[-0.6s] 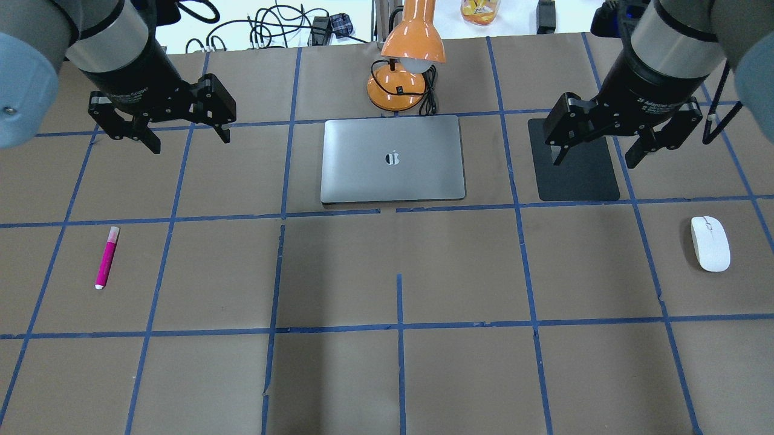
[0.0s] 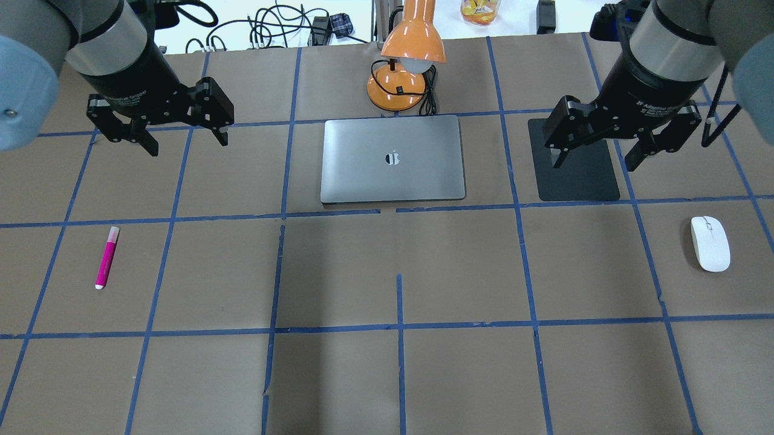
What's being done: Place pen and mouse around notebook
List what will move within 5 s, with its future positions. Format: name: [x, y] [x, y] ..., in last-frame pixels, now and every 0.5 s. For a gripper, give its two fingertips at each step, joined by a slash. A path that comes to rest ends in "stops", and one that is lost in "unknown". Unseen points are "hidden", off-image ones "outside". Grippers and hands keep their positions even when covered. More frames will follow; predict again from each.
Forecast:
pink pen: [106, 257] [106, 257] [106, 257] [106, 257] [106, 257] [118, 249] [133, 239] [188, 234] [277, 233] [348, 232] [399, 240]
white computer mouse: [710, 243] [710, 243] [710, 243] [710, 243] [710, 243] [710, 243] [710, 243] [710, 238] [709, 230] [702, 215] [642, 167]
robot's left gripper: [160, 151]/[224, 142] [127, 178]/[183, 169] [99, 235]/[147, 224] [88, 253]/[132, 248] [85, 261]/[124, 258] [103, 261]/[114, 260] [117, 249]/[125, 247] [181, 226]/[189, 222] [273, 227]/[279, 221] [352, 236]/[355, 228] [397, 246]/[399, 238]
robot's right gripper: [555, 163]/[623, 167] [581, 161]/[648, 164] [672, 156]/[735, 162] [708, 191]/[762, 194] [697, 219]/[746, 224] [689, 226]/[737, 232] [687, 233]/[733, 238] [691, 240]/[724, 244] [697, 236]/[727, 239] [676, 207]/[707, 208] [620, 162]/[649, 160]

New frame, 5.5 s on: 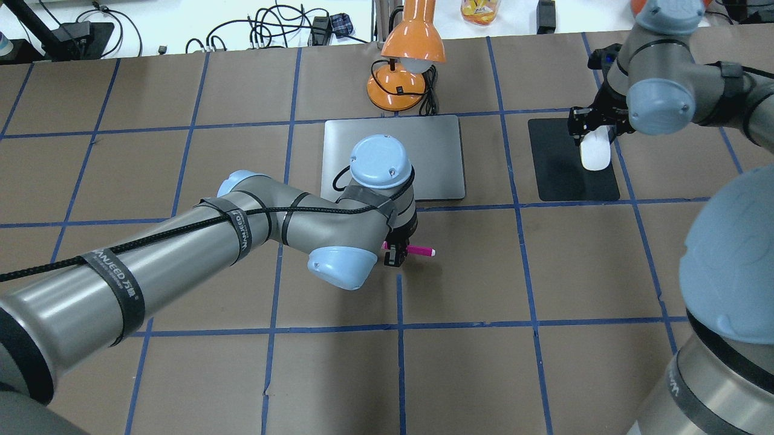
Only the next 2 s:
white computer mouse: [595, 145] [570, 148] stops
robot's left gripper: [402, 255]/[404, 247] [399, 260]/[400, 252] [395, 263]/[399, 241] [373, 228]/[399, 191] [319, 196]/[363, 167]
robot's right gripper: [565, 140]/[592, 140] [553, 147]/[580, 148] [557, 132]/[600, 132] [579, 126]/[634, 127] [565, 142]/[630, 145]

